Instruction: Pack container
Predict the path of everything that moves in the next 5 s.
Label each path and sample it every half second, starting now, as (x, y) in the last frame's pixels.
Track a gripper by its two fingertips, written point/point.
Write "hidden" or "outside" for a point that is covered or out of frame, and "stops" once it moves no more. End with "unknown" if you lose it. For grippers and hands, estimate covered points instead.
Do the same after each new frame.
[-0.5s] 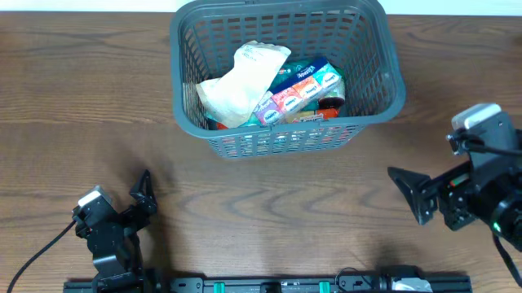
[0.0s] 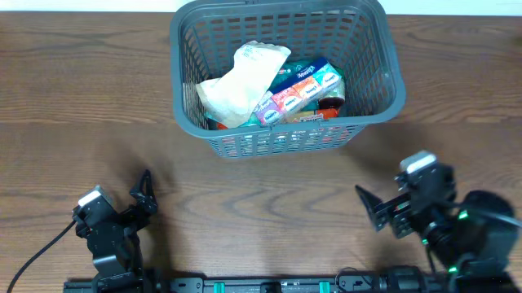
robot's right gripper: (363, 186)/(409, 163) (340, 206)/(379, 188) (334, 203)/(371, 187) stops

